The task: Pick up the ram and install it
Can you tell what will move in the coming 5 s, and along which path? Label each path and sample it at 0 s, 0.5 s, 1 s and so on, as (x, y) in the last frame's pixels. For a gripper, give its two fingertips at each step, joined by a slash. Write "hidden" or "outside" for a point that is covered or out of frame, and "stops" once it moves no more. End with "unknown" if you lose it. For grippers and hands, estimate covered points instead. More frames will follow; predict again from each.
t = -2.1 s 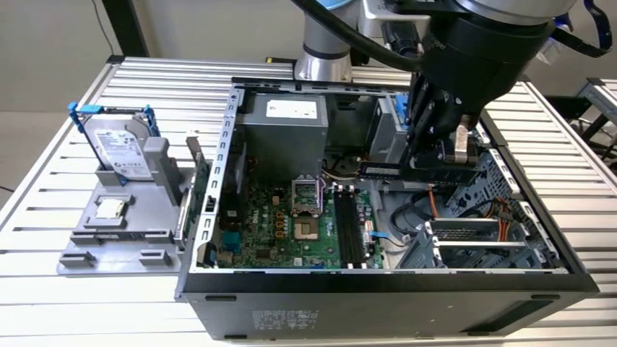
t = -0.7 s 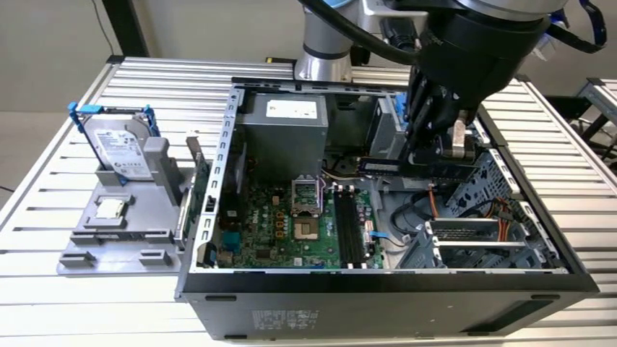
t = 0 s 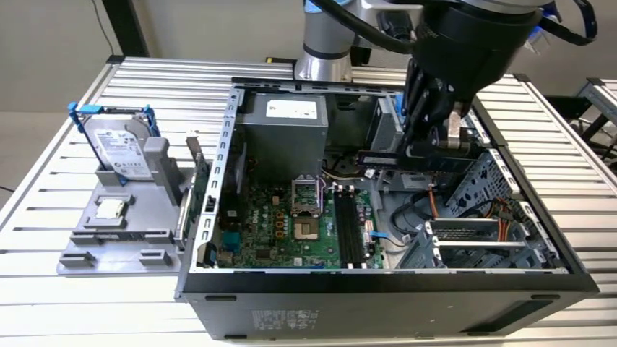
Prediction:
RAM stick: (414, 162) (412, 157) (410, 152) (409, 147) (407, 142) (405, 137) (404, 132) (402, 128) (401, 125) stops
gripper: (404, 162)/(404, 162) (402, 156)/(402, 156) (401, 151)/(401, 151) (399, 146)/(399, 146) (397, 141)/(397, 141) (395, 136)/(395, 136) (394, 131)/(394, 131) (392, 127)/(392, 127) (391, 123)/(391, 123) stops

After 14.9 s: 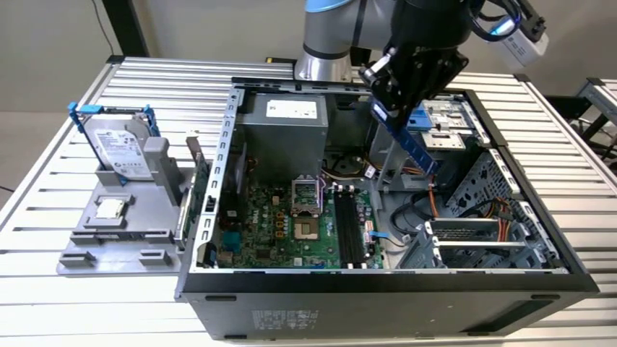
RAM stick: (403, 134) (402, 135) (401, 136) (400, 138) (399, 139) (397, 139) (396, 140) (395, 141) stops

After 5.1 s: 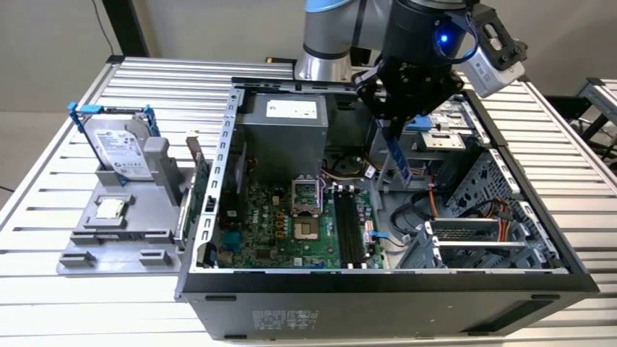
RAM stick: (392, 144) (391, 144) (390, 145) (389, 146) (388, 148) (387, 151) stops

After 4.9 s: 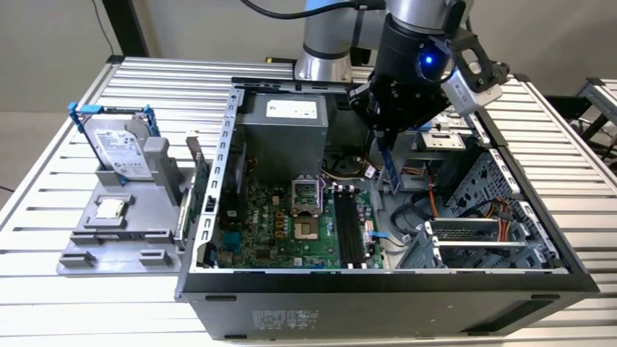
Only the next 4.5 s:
RAM stick: (386, 155) (386, 155) (385, 156) (384, 159) (382, 164) (380, 168) (377, 171) (376, 171) (375, 173) (374, 177)
gripper: (384, 147)/(384, 147) (384, 147)/(384, 147) (384, 147)/(384, 147) (383, 150)/(383, 150) (381, 154)/(381, 154) (379, 159)/(379, 159) (376, 161)/(376, 161) (375, 161)/(375, 161) (375, 162)/(375, 162) (373, 166)/(373, 166)

